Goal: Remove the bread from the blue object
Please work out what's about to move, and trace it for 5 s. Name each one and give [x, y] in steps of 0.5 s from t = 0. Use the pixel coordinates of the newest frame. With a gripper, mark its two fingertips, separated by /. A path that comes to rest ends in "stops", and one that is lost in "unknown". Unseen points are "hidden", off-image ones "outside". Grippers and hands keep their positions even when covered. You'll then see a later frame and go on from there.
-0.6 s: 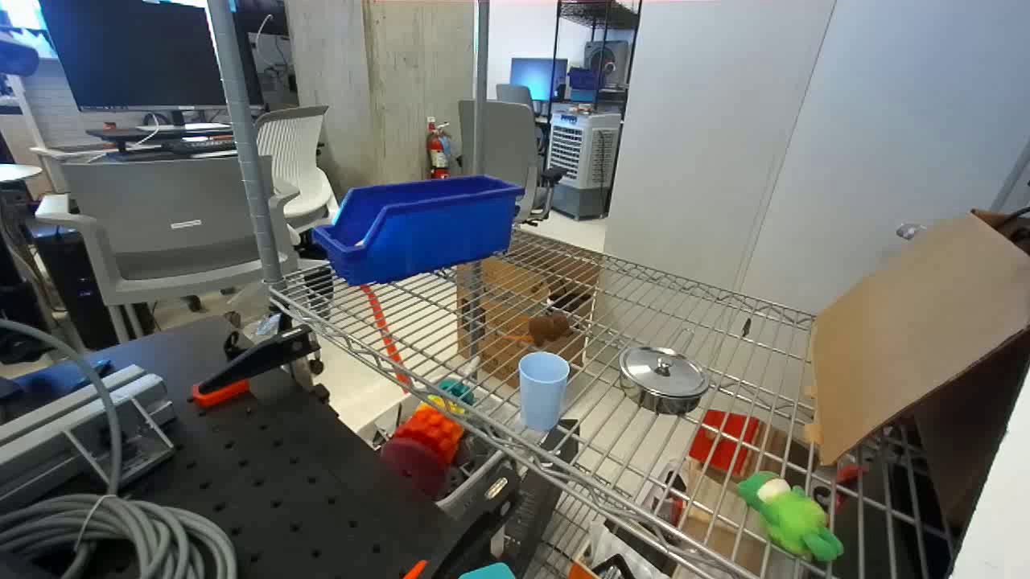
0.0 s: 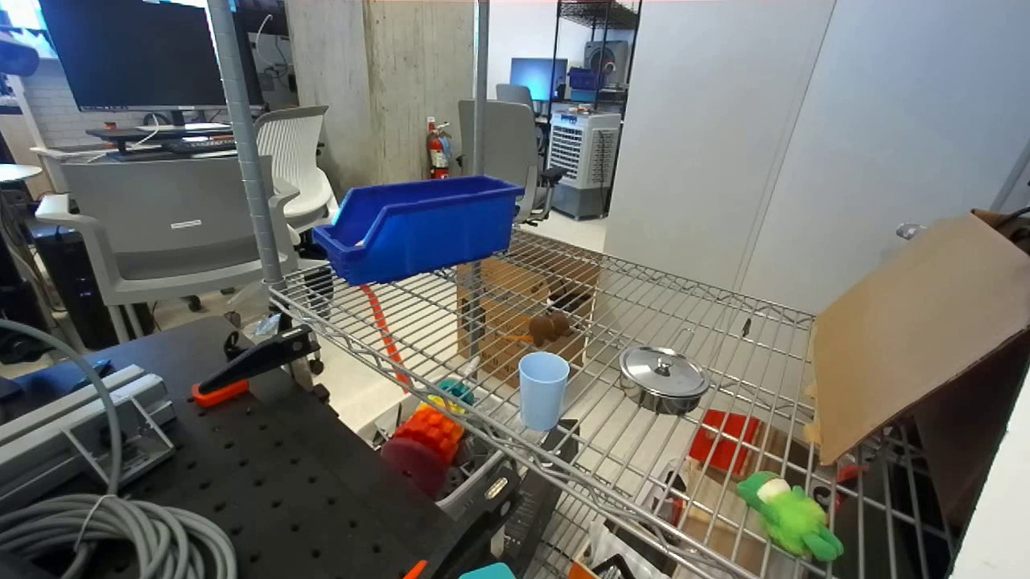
gripper: outside [378, 27]/[330, 14] [398, 120]/[348, 115] [404, 149]/[354, 151] [387, 166]/[335, 179] [420, 173]/[371, 189] [420, 175]/[371, 189] [416, 181]/[367, 192] [417, 180]/[367, 185] [410, 201]/[360, 206] [416, 219]/[368, 224]

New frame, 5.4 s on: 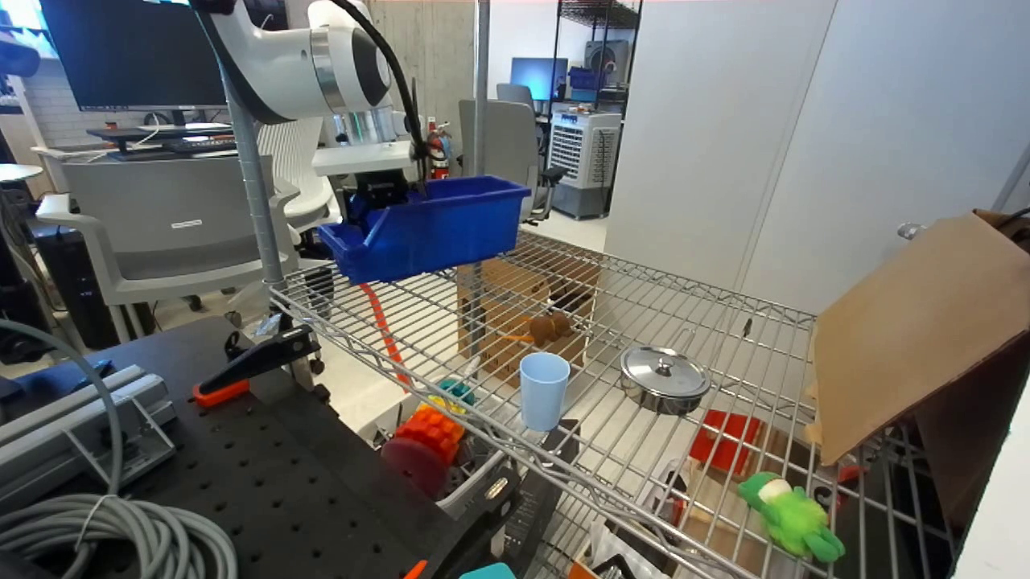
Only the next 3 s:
bread: hidden hidden hidden [415, 167] [476, 205] [551, 251] [627, 298]
gripper: [420, 237]/[373, 243] [410, 249]/[387, 252] [408, 225]/[403, 226] [414, 178]/[409, 179] [472, 144]/[467, 145] [603, 232]/[597, 233] [636, 302]/[629, 303]

